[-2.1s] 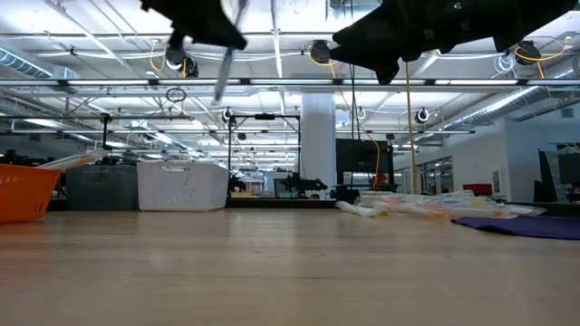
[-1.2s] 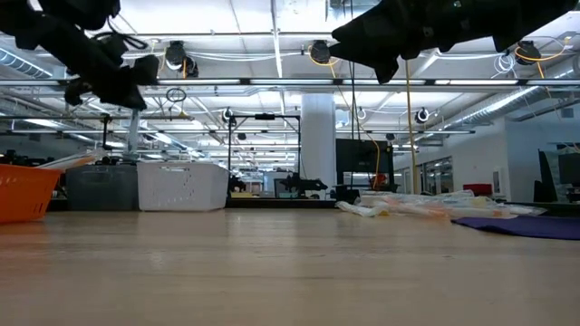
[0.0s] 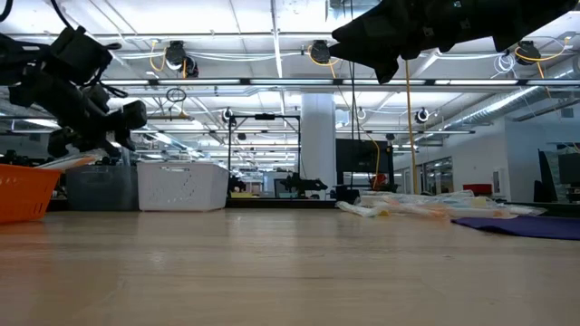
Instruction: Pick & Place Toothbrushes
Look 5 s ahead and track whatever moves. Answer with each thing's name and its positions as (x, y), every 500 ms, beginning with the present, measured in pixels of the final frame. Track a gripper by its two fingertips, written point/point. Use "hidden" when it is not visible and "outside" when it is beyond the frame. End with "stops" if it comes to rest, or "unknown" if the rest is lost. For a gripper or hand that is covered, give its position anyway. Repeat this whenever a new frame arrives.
wrapped blue toothbrush: (435, 197) (435, 197) (435, 197) (435, 197) (435, 197) (435, 197) (433, 194) (424, 178) (403, 145) (364, 86) (343, 51)
robot's left gripper: (123, 152)/(136, 147) (142, 141)/(156, 134) (189, 89)/(188, 70) (188, 77)/(185, 55) (196, 81)/(194, 61) (198, 82)/(197, 62) (198, 82)/(197, 62) (198, 82)/(197, 62) (199, 80)/(198, 60) (228, 75)/(228, 54) (289, 50)/(294, 33)
robot's right gripper: (333, 39)/(331, 52) (336, 48)/(333, 60) (340, 97)/(343, 102) (369, 152)/(375, 153) (404, 177)/(411, 176) (417, 190)/(424, 187) (424, 199)/(427, 198) (417, 182)/(418, 182) (374, 126)/(374, 126) (342, 62)/(342, 62) (334, 32)/(334, 32)

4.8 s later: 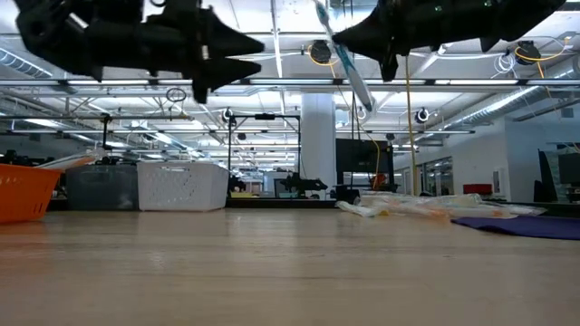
wrapped blue toothbrush: (343, 54) (343, 47) (343, 41) (342, 43) (341, 46) (331, 51) (251, 57) (183, 78) (143, 112) (125, 137) (122, 162)
robot's left gripper: (263, 64)/(265, 45) (315, 48)/(322, 32) (335, 42)/(345, 26) (341, 32)/(342, 29) (342, 32)/(342, 32) (327, 40)/(327, 40) (246, 60)/(246, 60) (177, 79)/(177, 79) (142, 106)/(142, 106) (126, 122)/(126, 122) (123, 152)/(123, 152)
robot's right gripper: (335, 40)/(335, 40) (334, 31)/(334, 31) (335, 22)/(335, 22) (335, 21)/(335, 22) (335, 21)/(335, 25) (337, 15)/(337, 30) (346, 35)/(345, 50) (356, 17)/(351, 35) stops

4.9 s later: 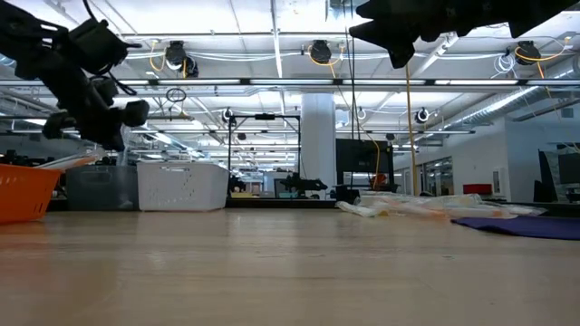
wrapped orange toothbrush: (426, 202) (426, 202) (426, 202) (426, 202) (426, 202) (426, 202) (426, 202) (426, 202) (426, 202) (417, 194) (359, 129)
robot's left gripper: (123, 148)/(123, 148) (119, 159)/(120, 159) (110, 160)/(127, 156) (152, 138)/(168, 127) (194, 83)/(193, 58) (214, 73)/(210, 45) (234, 78)/(230, 49) (249, 74)/(247, 48) stops
robot's right gripper: (358, 14)/(352, 31) (358, 15)/(352, 32) (358, 15)/(352, 32) (360, 25)/(354, 41) (357, 69)/(357, 78) (385, 141)/(390, 144) (425, 171)/(431, 169) (449, 195)/(456, 193) (454, 204)/(460, 202) (449, 199)/(449, 199) (386, 132)/(386, 132)

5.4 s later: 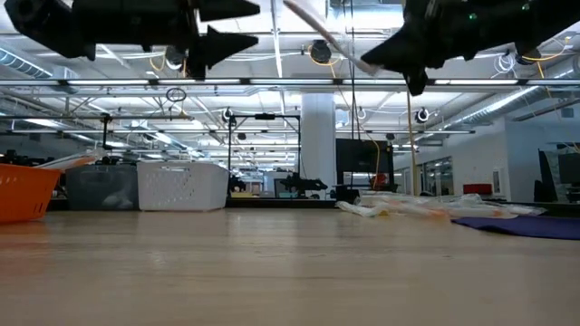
wrapped orange toothbrush: (328, 35) (326, 21) (326, 22) (326, 26) (285, 44) (182, 78) (95, 107) (69, 116) (44, 126) (23, 133) (21, 139)
robot's left gripper: (258, 34)/(259, 5) (301, 13)/outside outside outside outside (187, 22)/(187, 22) (104, 89)/(104, 88) (98, 61)/(98, 61) (42, 103)/(42, 103) (19, 123)/(19, 123) (13, 123)/(12, 123)
robot's right gripper: (363, 60)/(363, 60) (356, 46)/(356, 46) (354, 47)/(354, 47) (352, 52)/(352, 52) (354, 54)/(353, 60) (354, 54)/(353, 64) stops

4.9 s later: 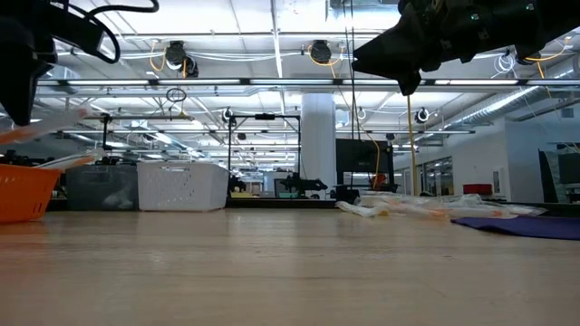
wrapped orange toothbrush: (19, 134) (27, 160) stops
wrapped orange toothbrush: (397, 203) (397, 203) (397, 203) (397, 203) (397, 203) (397, 203) (392, 194) (374, 149) (370, 86) (372, 14) (370, 9)
robot's left gripper: (13, 123)/(13, 123) (21, 121)/(14, 124) (123, 70)/(124, 66) (185, 30)/(185, 21) (188, 37)/(190, 29) (188, 37)/(190, 29) (187, 38)/(189, 30) (187, 38)/(189, 29) (207, 13)/outside outside outside
robot's right gripper: (355, 57)/(354, 66) (355, 60)/(354, 69) (360, 87)/(361, 95) (394, 162)/(400, 164) (402, 177)/(407, 181) (408, 192)/(414, 194) (402, 201)/(403, 201) (385, 166)/(385, 166) (368, 71)/(368, 71) (376, 9)/(376, 9) (373, 4)/(373, 4)

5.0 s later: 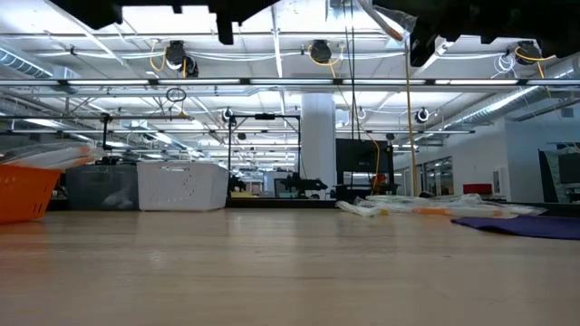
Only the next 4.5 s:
wrapped orange toothbrush: (370, 9) (370, 9) (368, 10) (336, 20) (304, 30) (184, 64) (69, 96) (27, 105) (15, 121) (12, 139)
robot's left gripper: outside outside outside outside outside (200, 30)/(200, 30) (101, 86)/(101, 86) (52, 98)/(52, 98) (6, 136)/(6, 136) (6, 144)/(5, 145)
robot's right gripper: (373, 4)/(373, 4) (373, 4)/(373, 4) (373, 6)/(373, 6) (373, 9)/(373, 10) (373, 18)/(369, 32) (373, 21)/(369, 33) stops

